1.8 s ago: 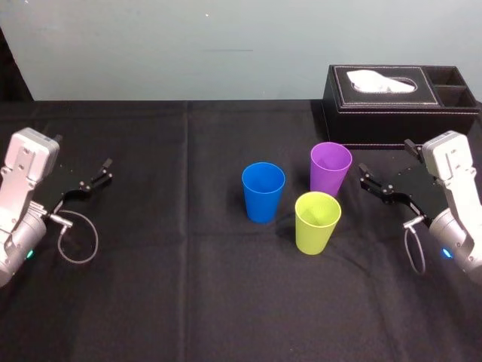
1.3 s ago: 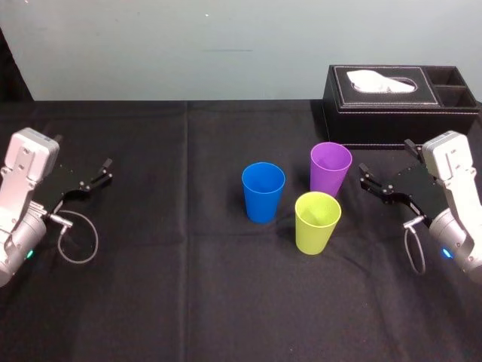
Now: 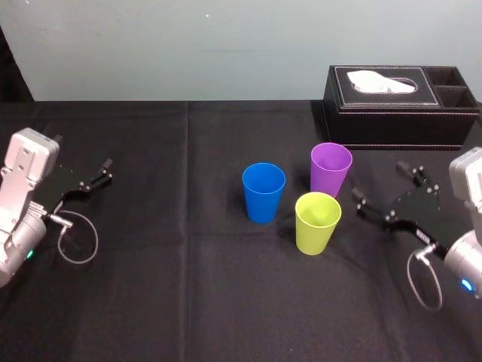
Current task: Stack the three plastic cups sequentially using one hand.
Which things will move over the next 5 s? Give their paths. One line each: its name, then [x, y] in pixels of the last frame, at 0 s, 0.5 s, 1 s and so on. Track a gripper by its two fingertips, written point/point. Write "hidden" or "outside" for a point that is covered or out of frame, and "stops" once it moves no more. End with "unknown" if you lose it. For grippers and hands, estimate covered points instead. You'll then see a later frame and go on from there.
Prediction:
lime green plastic cup: [316, 222] [316, 222] [316, 222] [316, 222] [316, 222] [316, 222] [314, 210] [309, 190] [304, 170] [286, 150] [270, 146]
robot's right gripper: [355, 190]/[396, 167] [337, 239]/[373, 210] [316, 242]/[351, 213] [305, 231]/[340, 206] [299, 228]/[335, 206] [295, 225]/[330, 203] [298, 223]/[326, 205] [300, 210]/[327, 193] [291, 174]/[318, 156] [266, 149]/[292, 132] [251, 145]/[276, 128]

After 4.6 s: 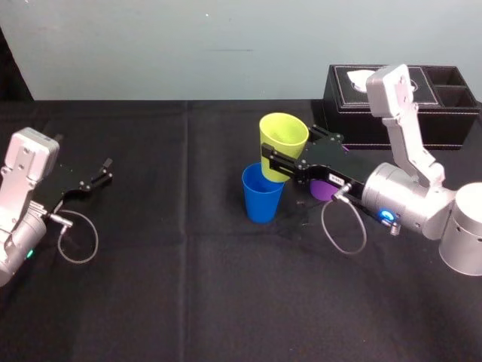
lime green plastic cup: [282, 146] [267, 146] [267, 151] [266, 159] [264, 164] [264, 168] [263, 180] [263, 187] stops
robot's right gripper: [263, 147]/[289, 130] [249, 146]/[275, 129] [249, 150]/[274, 133] [250, 159]/[274, 141] [247, 165]/[271, 148] [245, 166]/[274, 145] [245, 161]/[279, 136] [281, 157]/[319, 130] [323, 197]/[361, 176] [332, 200]/[369, 185] [323, 194]/[360, 179]

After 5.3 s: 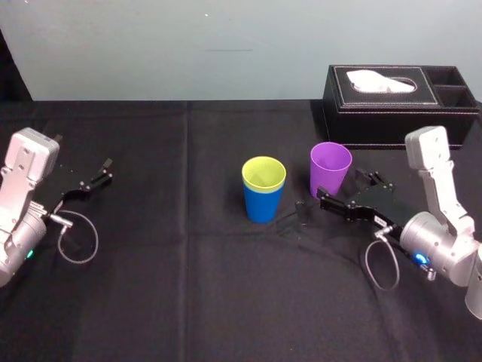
purple plastic cup: [328, 170] [328, 170] [328, 170] [328, 170] [328, 170] [328, 170] [324, 150] [305, 120] [283, 120] [273, 134] [270, 143]
robot's right gripper: [319, 189]/[354, 174] [316, 183]/[351, 168] [315, 177]/[351, 163] [311, 175]/[346, 161] [306, 172]/[341, 158] [311, 170]/[337, 160] [308, 156]/[333, 144] [290, 113]/[316, 99] [262, 123]/[286, 108] [253, 141]/[277, 124] [251, 148]/[274, 131]

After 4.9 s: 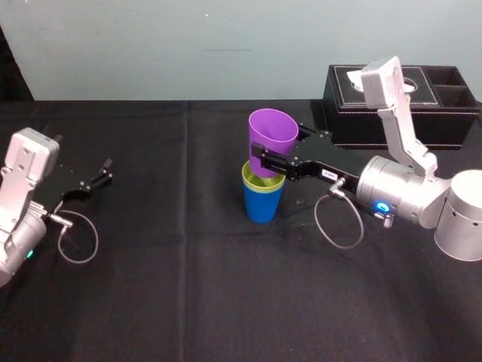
purple plastic cup: [270, 142] [267, 150] [266, 156] [264, 158] [264, 181] stops
robot's right gripper: [252, 146]/[275, 129] [250, 153]/[273, 137] [248, 160]/[270, 142] [247, 162]/[268, 145] [243, 165]/[273, 141] [257, 156]/[289, 133] [300, 135]/[340, 118] [315, 148]/[355, 136] [309, 165]/[348, 154] stops

